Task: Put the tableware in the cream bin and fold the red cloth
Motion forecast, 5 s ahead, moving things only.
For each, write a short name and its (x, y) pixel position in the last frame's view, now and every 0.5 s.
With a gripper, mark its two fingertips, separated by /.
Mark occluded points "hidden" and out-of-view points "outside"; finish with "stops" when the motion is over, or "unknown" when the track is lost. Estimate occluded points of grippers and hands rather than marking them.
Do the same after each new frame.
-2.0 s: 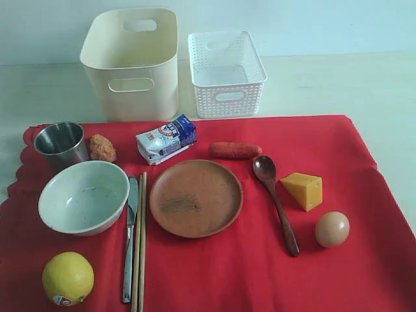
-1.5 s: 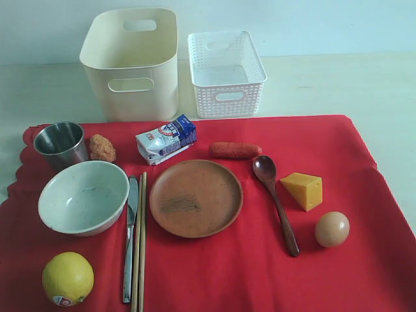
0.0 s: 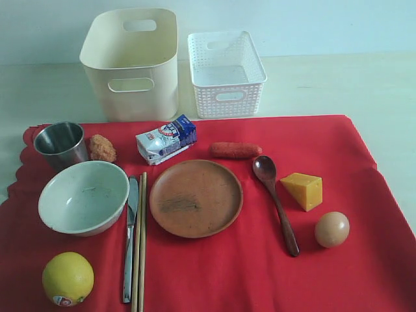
yellow cheese wedge: (304, 190) (304, 190) (304, 190) (304, 190) (304, 190) (304, 190) (305, 189) (296, 151) (266, 87) (227, 61) hidden
robot's right gripper: outside outside outside outside (299, 88)/(307, 84) (291, 150)/(320, 130) (291, 202)/(317, 179) (301, 180)/(316, 166) (254, 65)/(272, 53) (216, 53)/(232, 45) (219, 82)/(234, 74)

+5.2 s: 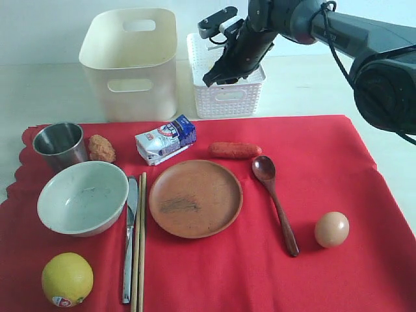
red sausage: (235, 150) (235, 150) (235, 150) (235, 150) (235, 150) (235, 150) (235, 150) (235, 150) (235, 147) (232, 121) (226, 31)
robot's right gripper: (220, 85)/(234, 76) (213, 68)/(242, 52) (236, 25)/(270, 7) (266, 28)/(305, 9) (267, 91)/(297, 67) (252, 145)/(265, 120) (240, 141)/(252, 119) (231, 152)/(239, 129) (235, 162)/(243, 141) (235, 137)/(240, 121) (222, 31)/(237, 17)

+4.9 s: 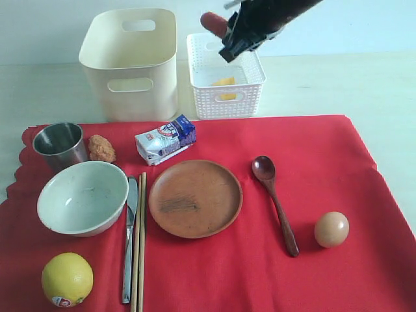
red sausage: (226, 31) (227, 28) (223, 57) (220, 67) (217, 76) (215, 86) (214, 94) stops
robot's right gripper: (226, 49)/(239, 33) (224, 27)/(239, 18) (219, 68)/(233, 60) (216, 76)/(230, 68) (213, 83)/(227, 76) (211, 39)/(236, 26) (220, 38)/(246, 26) (157, 82)/(178, 61) (158, 141)/(159, 111) (162, 145)/(162, 113) (160, 149)/(161, 119)

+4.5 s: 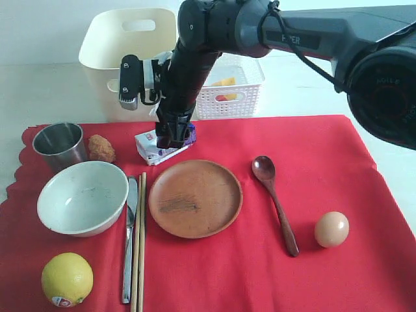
blue and white milk carton: (166, 140) (164, 138) (162, 137) (161, 94) (201, 45) (240, 11) (234, 45) (233, 60) (232, 66) (231, 70) (231, 70)
robot's right gripper: (162, 145)/(162, 113) (160, 149)/(161, 119) (165, 148)/(164, 124) (160, 104)/(163, 80) (182, 28)/(196, 6) (233, 10)/outside (223, 42)/(242, 37) (222, 57)/(241, 52) (215, 57)/(236, 49) (216, 16)/(247, 2) (270, 28)/(307, 9)

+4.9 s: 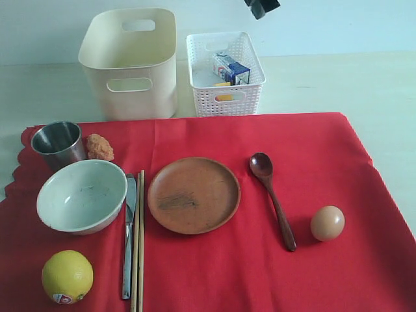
brown egg: (328, 224) (328, 224) (328, 224) (328, 224) (328, 224) (328, 224) (319, 190) (304, 133) (263, 91) (229, 59) (226, 73)
robot's right gripper: (256, 15)/outside (313, 89)/(353, 67) (322, 156)/(359, 135) (316, 206)/(352, 180) (307, 236)/(341, 212) (309, 241)/(341, 218) (314, 234)/(340, 214) (284, 146)/(314, 130) (239, 66)/(267, 55) (212, 77)/(235, 66) (211, 87)/(234, 77)

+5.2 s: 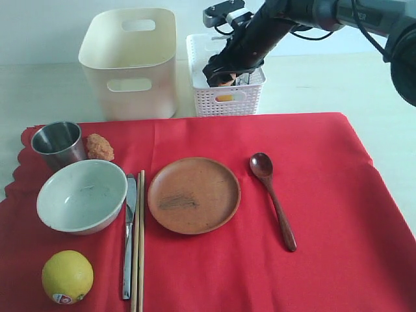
brown egg: (224, 79) (226, 85) (227, 91) (229, 97) (229, 97) (229, 97) (229, 97) hidden hidden hidden (229, 97)
robot's right gripper: (211, 84)/(234, 74) (206, 45)/(240, 30) (203, 44)/(238, 36) (152, 107)/(189, 95) (89, 159)/(129, 130) (50, 273)/(89, 217) outside/(94, 261) (53, 310)/(88, 246) (49, 307)/(79, 261) (21, 259)/(58, 201) (180, 5)/outside

